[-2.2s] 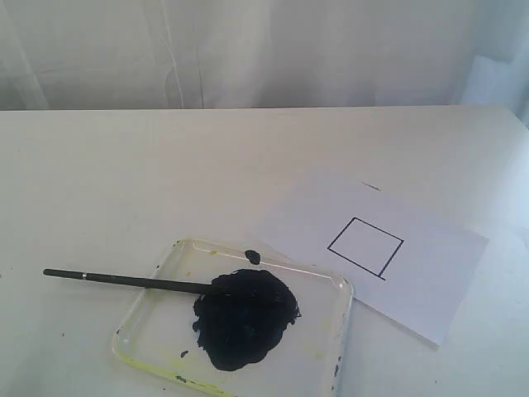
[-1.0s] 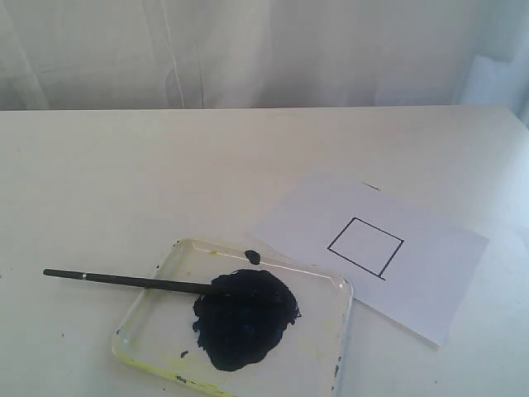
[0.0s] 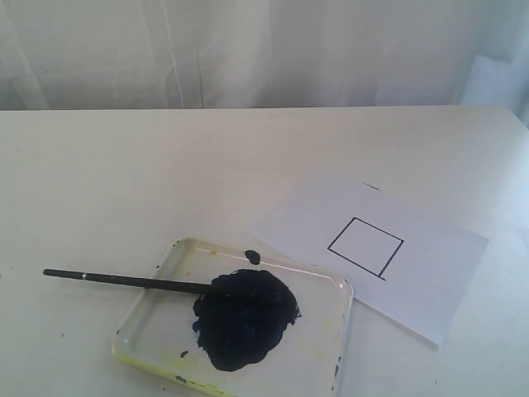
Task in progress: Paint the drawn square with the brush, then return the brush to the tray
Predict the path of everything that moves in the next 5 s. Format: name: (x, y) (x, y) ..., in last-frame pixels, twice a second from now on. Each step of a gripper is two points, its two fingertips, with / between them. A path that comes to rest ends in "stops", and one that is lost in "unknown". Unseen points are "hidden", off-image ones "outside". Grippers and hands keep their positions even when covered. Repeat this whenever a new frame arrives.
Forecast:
robot's left gripper: outside outside outside outside outside (8, 201)/(11, 201) (16, 198)/(40, 203) (74, 219)/(91, 248) (106, 232)/(109, 269) (109, 251)/(109, 285) (111, 266)/(110, 297)
robot's right gripper: outside (471, 184)/(510, 170) (440, 219)/(462, 193) (423, 252)/(443, 221) (420, 274)/(437, 239) (417, 282)/(440, 251) (417, 287)/(440, 256) stops

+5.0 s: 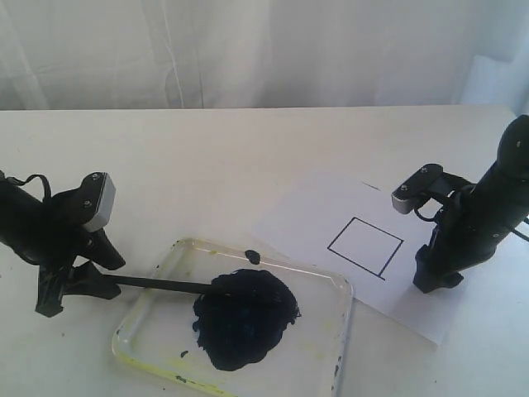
black paintbrush: (164, 285) (164, 281) (165, 278) (168, 253) (172, 212) (211, 192) (258, 188) (282, 188) (300, 187) (310, 190) (309, 198)
robot's left gripper: (111, 266)/(110, 297) (111, 269)/(110, 299) (113, 279)/(112, 294) (113, 278)/(112, 289) (106, 204)/(104, 217) (170, 160)/(167, 173) (212, 162)/(208, 174) (249, 164)/(245, 175) (253, 164)/(250, 175) (263, 163)/(260, 175) (263, 173)/(260, 185)

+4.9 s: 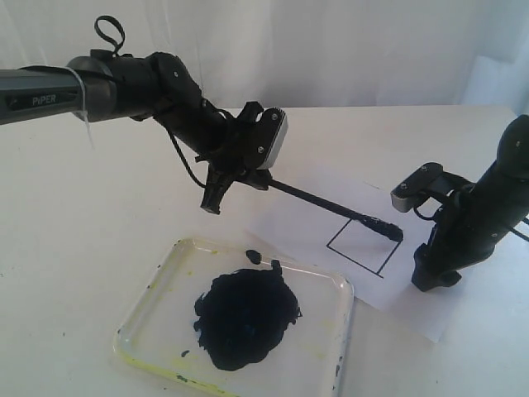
black paintbrush: (309, 198) (309, 200) (309, 203) (307, 204) (303, 205) (297, 202) (289, 197) (279, 192) (275, 189) (274, 187) (274, 180)
robot's left gripper: (263, 173)/(260, 185) (266, 176)/(263, 188) (265, 179)/(262, 190) (262, 180)/(259, 191) (259, 179)/(256, 190) (254, 177)/(250, 188) (247, 174)/(243, 185) (241, 168)/(238, 179) (236, 165)/(233, 176) (234, 164)/(231, 175) (234, 159)/(231, 170)

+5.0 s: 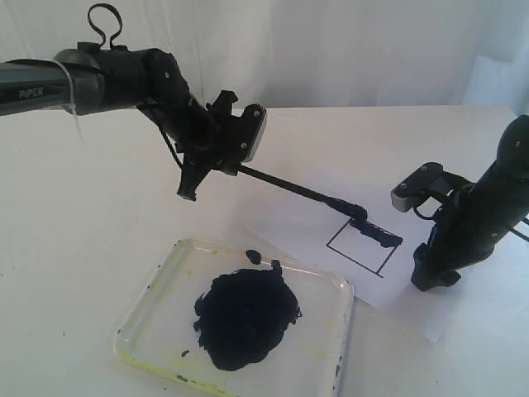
black paintbrush: (274, 180) (279, 194) (298, 199) (299, 208) (297, 216) (293, 220) (292, 217) (298, 206) (293, 219) (290, 219) (288, 215)
robot's left gripper: (234, 159)/(231, 170) (235, 170)/(232, 181) (253, 177)/(250, 188) (254, 186)/(252, 197) (255, 191)/(251, 201) (249, 191)/(244, 202) (248, 186)/(243, 196) (253, 179)/(249, 190) (250, 188)/(245, 199) (248, 187)/(243, 198) (246, 181)/(241, 192)

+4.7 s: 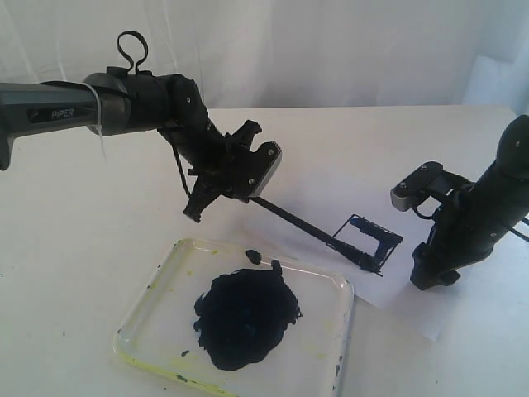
black paintbrush: (290, 218) (286, 213) (279, 213) (269, 204) (266, 203) (271, 206) (276, 209) (273, 208) (278, 204) (282, 202) (279, 189)
robot's left gripper: (248, 186)/(243, 196) (244, 181)/(239, 192) (236, 179)/(231, 189) (227, 175)/(223, 185) (224, 174)/(219, 184) (220, 173)/(215, 184) (221, 175)/(216, 185) (227, 175)/(222, 185) (229, 172)/(225, 183) (235, 168)/(231, 178) (238, 160)/(234, 171)

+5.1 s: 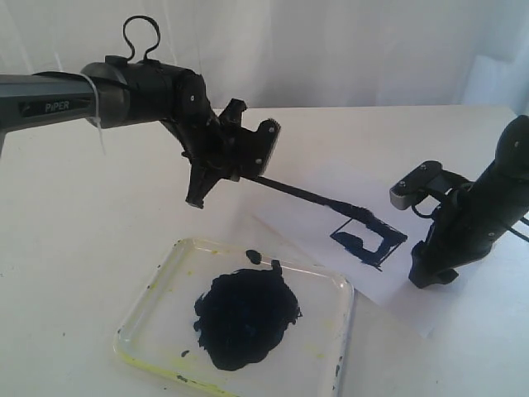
black paintbrush: (278, 186) (268, 185) (269, 198) (271, 191) (269, 196) (262, 198) (260, 205) (274, 206) (288, 206) (290, 202) (293, 199)
white paper with drawn square: (374, 239) (374, 239) (374, 239) (374, 239) (374, 239) (367, 241) (355, 246) (355, 243) (355, 241) stops
robot's left gripper: (237, 162)/(234, 173) (225, 180)/(226, 190) (227, 182)/(227, 194) (231, 174)/(230, 185) (229, 177)/(227, 188) (223, 177)/(220, 188) (220, 174)/(215, 184) (224, 167)/(219, 177) (241, 173)/(237, 183) (243, 173)/(239, 184) (235, 167)/(230, 178)
robot's right gripper: (414, 283)/(437, 254) (414, 283)/(437, 254) (414, 283)/(437, 254) (413, 283)/(438, 254) (413, 282)/(438, 254) (413, 282)/(437, 254) (412, 280)/(438, 253) (411, 277)/(438, 251) stops

